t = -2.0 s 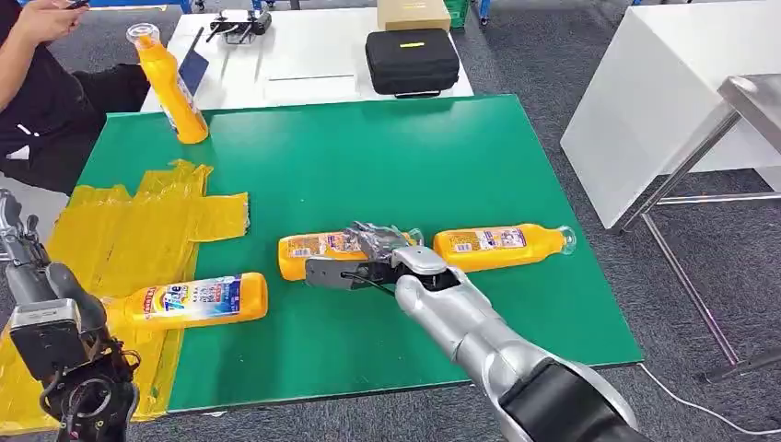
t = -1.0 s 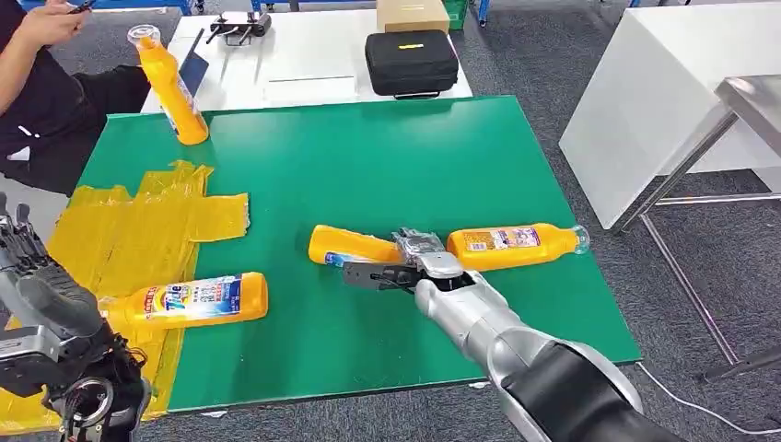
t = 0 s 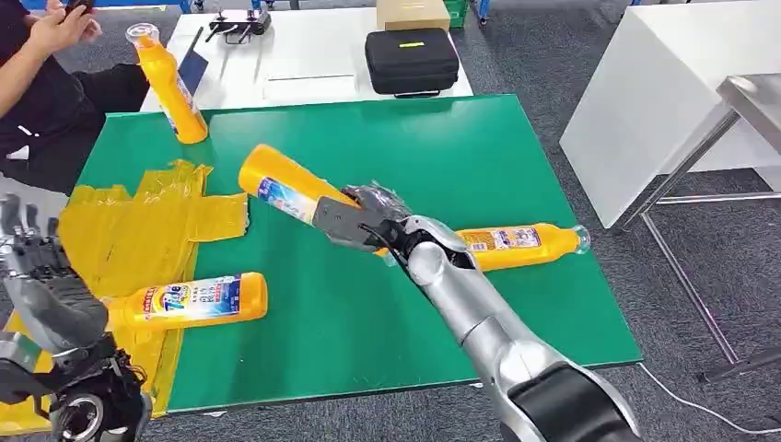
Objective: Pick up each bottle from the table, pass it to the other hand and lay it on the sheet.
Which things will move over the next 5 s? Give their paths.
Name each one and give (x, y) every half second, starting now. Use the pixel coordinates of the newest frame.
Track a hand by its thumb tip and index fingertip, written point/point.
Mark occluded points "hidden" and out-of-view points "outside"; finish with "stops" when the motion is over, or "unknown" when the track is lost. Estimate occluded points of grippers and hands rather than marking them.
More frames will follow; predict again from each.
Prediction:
orange detergent bottle: (178, 302) (178, 302) (160, 272) (116, 197) (121, 163) (138, 139) (155, 115) stops
orange detergent bottle: (314, 201) (266, 201) (233, 211) (220, 234) (207, 244) (195, 251) (183, 259) (121, 248) (83, 239) (100, 247) (148, 289)
left robot hand: (17, 281)/(10, 198) (132, 281)/(138, 212) (207, 281)/(211, 226) (221, 282)/(203, 239) (220, 280)/(190, 244) (216, 278)/(176, 247) (212, 276)/(161, 250) (168, 260)/(96, 243) (133, 253)/(59, 228) (135, 265)/(92, 209) (184, 301)/(167, 250)
right robot hand: (347, 241)/(347, 189) (321, 250)/(311, 189) (295, 268)/(281, 201) (271, 296)/(257, 229) (262, 309)/(247, 242) (256, 319)/(240, 251) (251, 329)/(233, 261) (308, 293)/(297, 237) (362, 260)/(353, 211) (390, 253)/(373, 195) (428, 285)/(399, 217)
human hand on the left: (63, 9)/(85, 9) (77, 145)/(95, 143) (73, 209)/(88, 203) (43, 165)/(53, 152) (46, 123)/(54, 105) (57, 82)/(64, 60) (68, 40)/(74, 14) outside outside outside outside
human hand on the right: (88, 12)/(100, 28) (134, 6)/(147, 18) (160, 2)/(173, 11) (157, 2)/(168, 9) (146, 18)/(158, 26) (134, 38)/(146, 47) (122, 58)/(134, 69) outside outside outside outside

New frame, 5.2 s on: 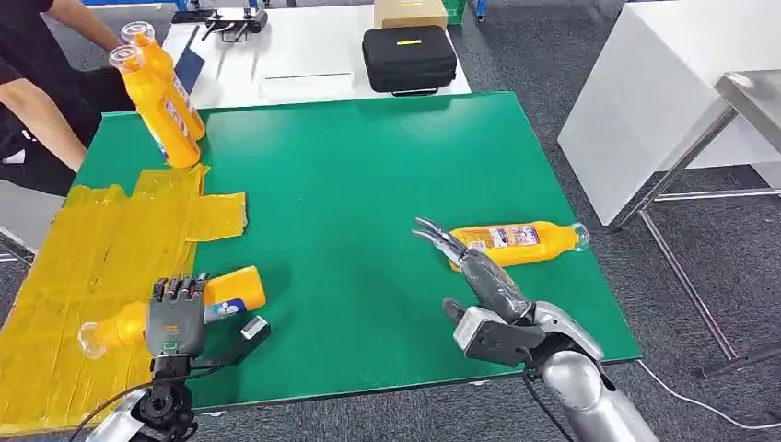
orange detergent bottle: (177, 311) (183, 305) (182, 299) (199, 271) (206, 271) (213, 270) (191, 262) (127, 243) (79, 213) (97, 143) (111, 87)
left robot hand: (210, 322)/(203, 274) (217, 320)/(211, 269) (219, 313)/(189, 248) (216, 277)/(154, 219) outside outside outside outside outside outside outside
right robot hand: (445, 304)/(412, 232) (448, 314)/(414, 241) (441, 316)/(409, 243) (445, 311)/(415, 239) (518, 306)/(494, 232) (591, 300)/(573, 225) (619, 288)/(604, 214) (581, 265)/(563, 196) (549, 245)/(530, 182) (542, 238)/(529, 180) (536, 236)/(527, 182)
human hand on the left: outside outside outside outside outside outside (180, 240)/(188, 258) (123, 214)/(115, 242) (80, 184)/(63, 219) (91, 139)/(91, 166) (99, 103)/(113, 123)

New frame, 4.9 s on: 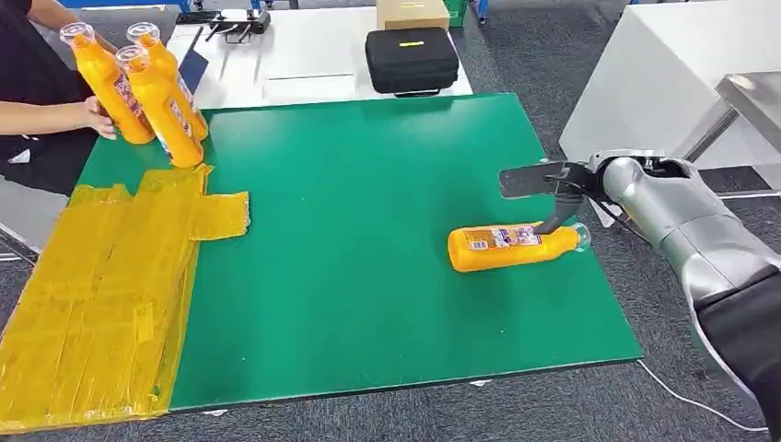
orange detergent bottle: (515, 245) (515, 245) (514, 246) (514, 252) (517, 262) (520, 272) (519, 275) (516, 276) (513, 277) (510, 277) (505, 275)
right robot hand: (536, 232)/(527, 178) (539, 251)/(526, 198) (536, 269)/(517, 216) (534, 280)/(509, 227) (545, 282)/(518, 230) (556, 283)/(527, 233) (561, 288)/(532, 237) (564, 293)/(537, 241) (566, 298)/(540, 244) (544, 297)/(526, 243) (537, 300)/(518, 243)

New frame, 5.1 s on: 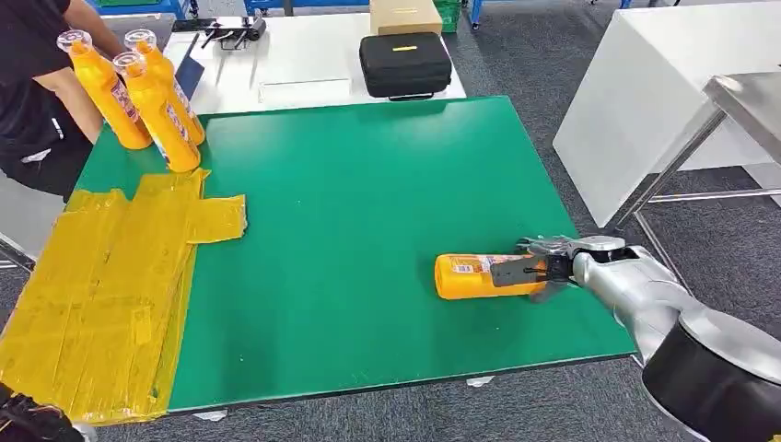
orange detergent bottle: (504, 275) (503, 278) (497, 267) (494, 265) (484, 265) (453, 265) (422, 219) (380, 179) (304, 180) (241, 197) (172, 210)
left robot hand: outside outside (6, 326)/(0, 311) (9, 311)/(0, 293) (7, 294)/(10, 261) (34, 270)/(56, 222) (101, 267)/(87, 220) (166, 260)/(125, 212) (212, 244)/(176, 190) (215, 236)/(182, 181) (193, 233)/(169, 167)
right robot hand: (537, 300)/(517, 243) (539, 304)/(515, 245) (527, 294)/(519, 247) (524, 294)/(516, 247) (515, 296)/(509, 248) (485, 297)/(479, 245) (451, 262)/(452, 204) (408, 232)/(414, 169) (342, 236)/(349, 172) (290, 254)/(298, 190) (236, 273)/(245, 207)

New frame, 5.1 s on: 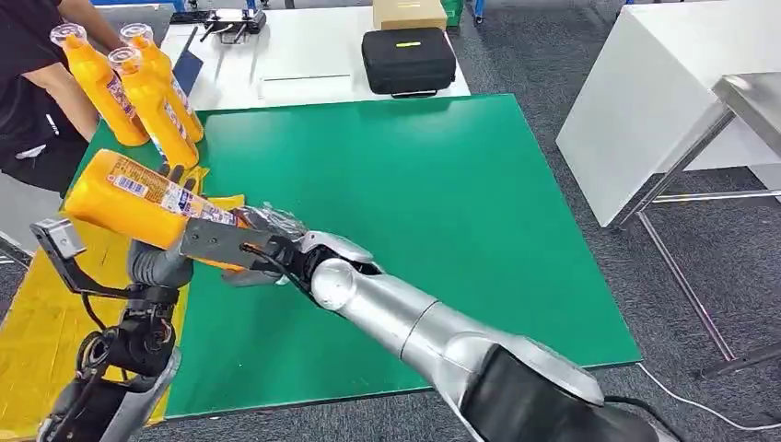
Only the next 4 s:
orange detergent bottle: (159, 212) (164, 221) (159, 225) (117, 243) (157, 268) (175, 283) (186, 292) (190, 299) (190, 308)
left robot hand: (189, 232)/(166, 164) (193, 238)/(178, 182) (195, 233)/(168, 189) (164, 254)/(119, 218) (182, 292)/(165, 229) (199, 307)/(189, 242) (216, 316)/(203, 255) (170, 306)/(132, 245) (83, 289)/(27, 222)
right robot hand: (225, 277)/(234, 210) (231, 286)/(234, 219) (238, 297)/(225, 221) (294, 260)/(286, 192) (378, 214)/(359, 157) (401, 233)/(377, 175) (407, 266)/(382, 203) (416, 278)/(394, 210) (426, 275)/(408, 204)

